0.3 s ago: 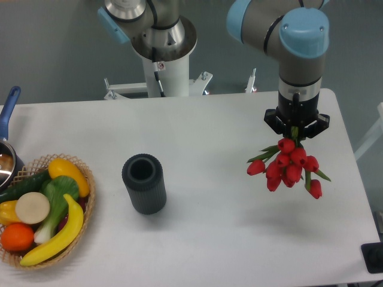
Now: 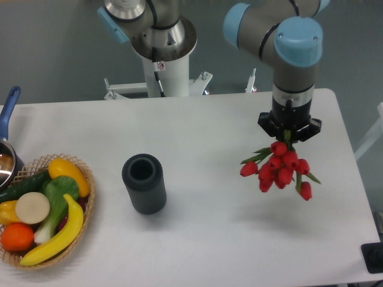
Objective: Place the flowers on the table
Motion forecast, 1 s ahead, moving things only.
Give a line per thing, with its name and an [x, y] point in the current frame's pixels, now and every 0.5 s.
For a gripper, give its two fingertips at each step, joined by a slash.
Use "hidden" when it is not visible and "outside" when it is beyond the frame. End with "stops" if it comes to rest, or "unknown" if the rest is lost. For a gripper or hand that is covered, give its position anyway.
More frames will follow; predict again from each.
red tulip bouquet: [281, 165] [259, 171] [239, 183]
robot gripper: [282, 137]/[293, 138] [263, 145]/[273, 147] [244, 160]/[254, 163]

